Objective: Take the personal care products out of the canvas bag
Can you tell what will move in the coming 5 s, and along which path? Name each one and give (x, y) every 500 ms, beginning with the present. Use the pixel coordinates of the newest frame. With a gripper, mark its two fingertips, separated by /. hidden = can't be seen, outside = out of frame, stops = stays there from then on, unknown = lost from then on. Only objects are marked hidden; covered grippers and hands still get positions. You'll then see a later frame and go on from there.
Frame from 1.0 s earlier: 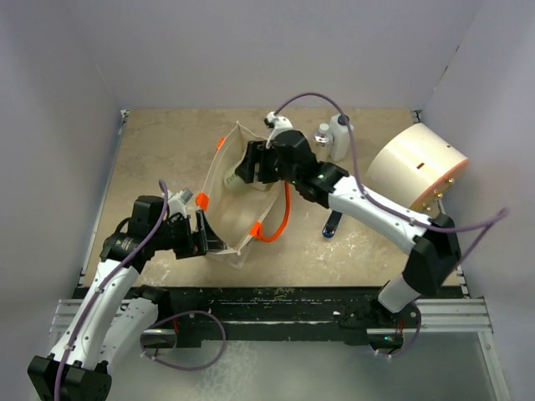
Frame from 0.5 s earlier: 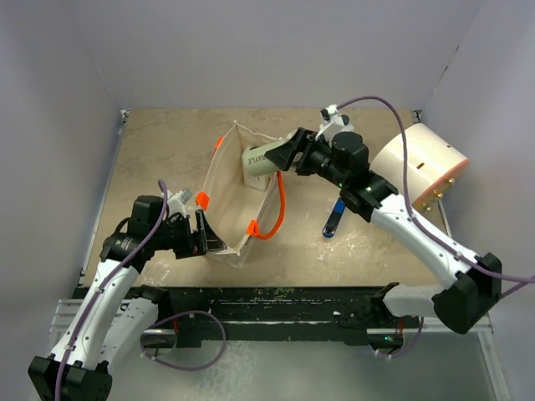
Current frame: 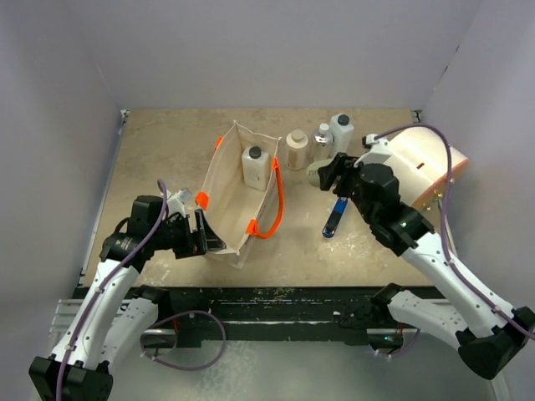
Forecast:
pale green bottle with cream cap: (324, 172) (310, 174) stops
white rectangular bottle with dark cap: (256, 168) (256, 168) (256, 168) (256, 168) (256, 168) (256, 168) (256, 168) (256, 168) (256, 168) (251, 175) (254, 153)
robot's right gripper: (320, 168)/(342, 171) (304, 182)/(324, 180) (298, 171)/(318, 169) (295, 169)/(321, 167) (309, 174)/(338, 174) (249, 154)/(278, 138) (238, 175)/(260, 153) (246, 163)/(268, 143) (245, 173)/(263, 155) (244, 169)/(254, 161) (244, 149)/(255, 146)

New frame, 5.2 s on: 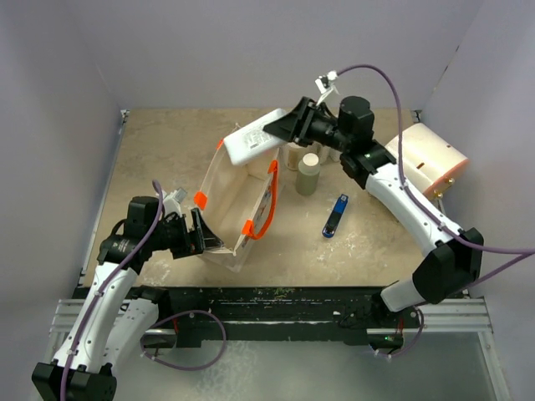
white rectangular bottle with dark cap: (257, 136) (326, 122) (352, 144) (344, 161) (338, 165) (333, 167) stops
robot's left gripper: (203, 249)/(222, 243) (203, 249)/(222, 243) (203, 249)/(222, 243) (203, 249)/(222, 243) (203, 249)/(222, 243) (203, 249)/(222, 242) (203, 249)/(222, 242) (201, 246)/(222, 239) (173, 196)/(202, 194) (151, 161)/(185, 166) (143, 150)/(180, 164)
robot's right gripper: (265, 128)/(272, 130) (330, 113)/(339, 118) (360, 134)/(375, 134) (340, 153)/(353, 152) (334, 155)/(347, 153) (326, 159)/(339, 156) (324, 147)/(349, 142) (327, 167)/(354, 164) (310, 173)/(338, 167) (345, 156)/(378, 141) (373, 162)/(409, 150)

